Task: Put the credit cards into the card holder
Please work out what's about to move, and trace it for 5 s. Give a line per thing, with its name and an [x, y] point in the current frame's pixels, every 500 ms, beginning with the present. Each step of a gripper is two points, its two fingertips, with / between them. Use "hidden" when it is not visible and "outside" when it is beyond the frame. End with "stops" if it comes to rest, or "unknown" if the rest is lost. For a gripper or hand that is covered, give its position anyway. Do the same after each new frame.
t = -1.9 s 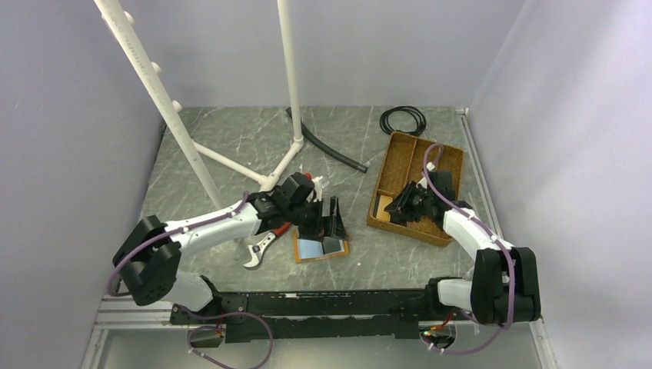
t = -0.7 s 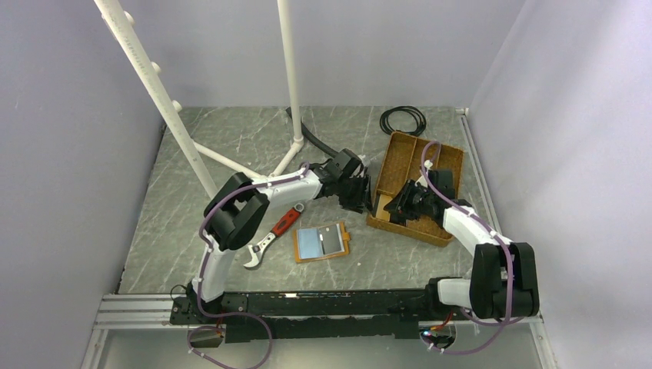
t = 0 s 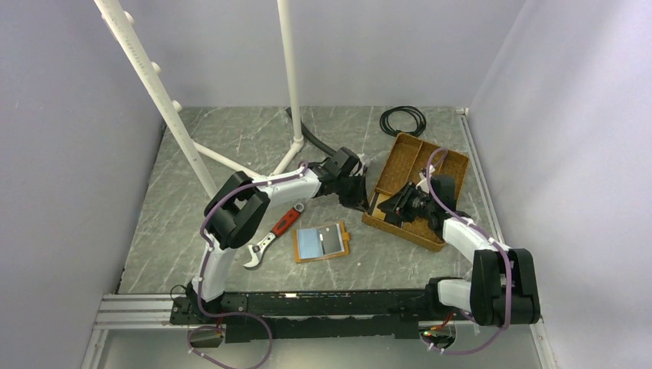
robot's left gripper: [368, 211]/[369, 211] [368, 211]/[369, 211] [369, 211]/[370, 211] [369, 211]/[370, 211] [369, 211]/[370, 211] [370, 211]/[370, 211] [366, 213]/[373, 212] [359, 215]/[373, 214] [359, 208]/[378, 208] stops
robot's right gripper: [379, 205]/[382, 208] [384, 210]/[390, 215] [385, 200]/[391, 204] [386, 198]/[393, 203] [385, 198]/[391, 202] [385, 198]/[390, 202] [378, 205]/[390, 212] [389, 206]/[395, 209] [376, 201]/[391, 210] [384, 208]/[390, 211] [392, 211]/[394, 212]

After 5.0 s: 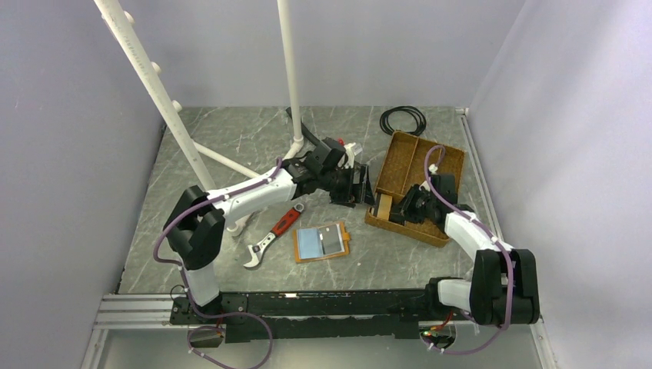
robot's right gripper: [392, 211]/[394, 213] [387, 213]/[393, 218] [387, 211]/[390, 213] [386, 207]/[389, 209] [387, 204]/[392, 208] [384, 205]/[388, 207] [382, 202]/[386, 205] [379, 201]/[384, 204] [379, 205]/[385, 208] [380, 205]/[385, 208] [388, 206]/[397, 211]

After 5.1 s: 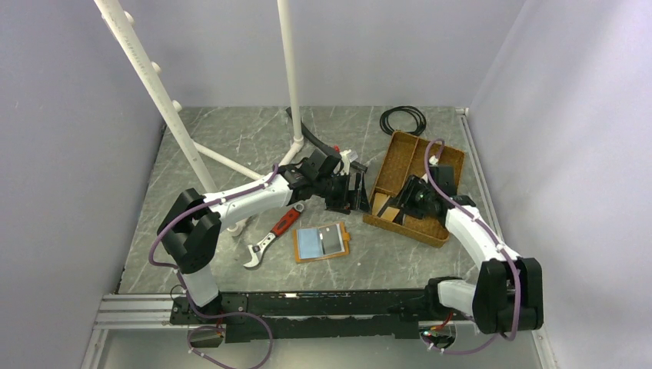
gold card with black stripe: [388, 209] [388, 208] [388, 207] [388, 202] [339, 231] [330, 239] [327, 239] [325, 238] [322, 237] [318, 238] [315, 242]
robot's left gripper: [351, 212]/[371, 212] [351, 213]/[371, 212] [350, 212]/[370, 212] [316, 227]/[336, 227] [305, 243]/[310, 243] [303, 251]/[303, 251] [304, 252]/[304, 252] [295, 246]/[301, 245] [293, 242]/[293, 242] stops
robot's right gripper: [391, 204]/[401, 209] [394, 209]/[401, 217] [395, 206]/[395, 206] [392, 190]/[392, 190] [340, 226]/[340, 226] [331, 234]/[331, 234] [325, 232]/[325, 232] [324, 234]/[324, 234] [321, 232]/[321, 232] [318, 230]/[318, 230] [316, 235]/[318, 235]

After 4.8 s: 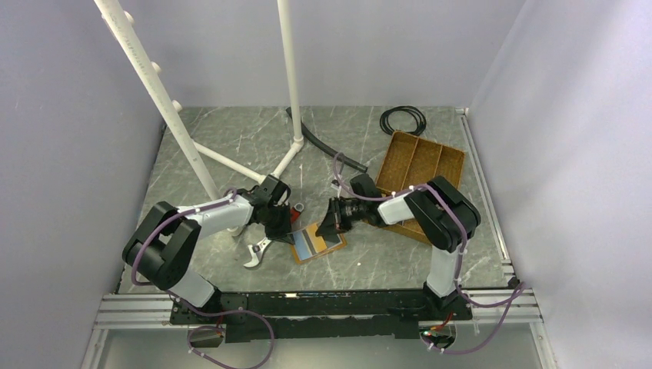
orange card holder: [317, 242] [321, 245] [325, 249] stops
robot's left gripper: [293, 242]/[293, 242] [295, 238]/[296, 237] [304, 248]/[304, 248] [304, 246]/[306, 246] [308, 250]/[308, 250] [304, 248]/[306, 248] [305, 250]/[312, 249] [308, 249]/[316, 247] [321, 240]/[330, 237] [305, 246]/[322, 240] [306, 252]/[322, 245]
robot's right gripper: [316, 234]/[316, 234] [323, 235]/[331, 235] [319, 242]/[324, 242] [325, 245]/[333, 244] [326, 252]/[328, 251] [327, 243]/[328, 243] stops

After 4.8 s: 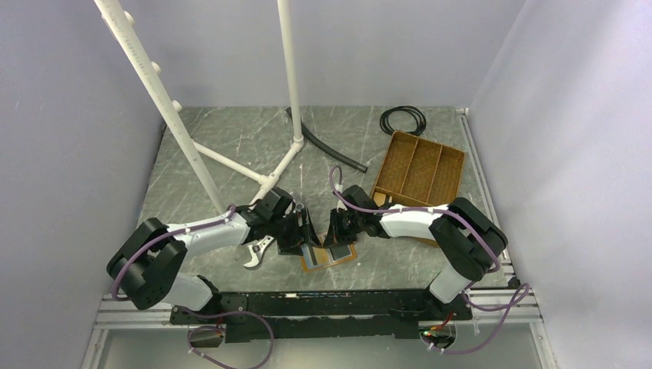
gold card with black stripe: [317, 253] [321, 250] [326, 248] [331, 247] [334, 246] stops
robot's left gripper: [303, 252]/[320, 246] [311, 251]/[324, 246] [320, 242]/[332, 239] [325, 239]/[339, 235] [328, 235]/[345, 231] [333, 223]/[348, 220] [353, 206]/[364, 204] [359, 208]/[368, 206] stops
robot's right gripper: [324, 245]/[325, 245] [324, 245]/[325, 245] [330, 246]/[331, 246] [340, 236]/[343, 237] [378, 204]/[390, 208] [387, 206]/[396, 211] [384, 205]/[388, 208] [383, 204]/[386, 206] stops

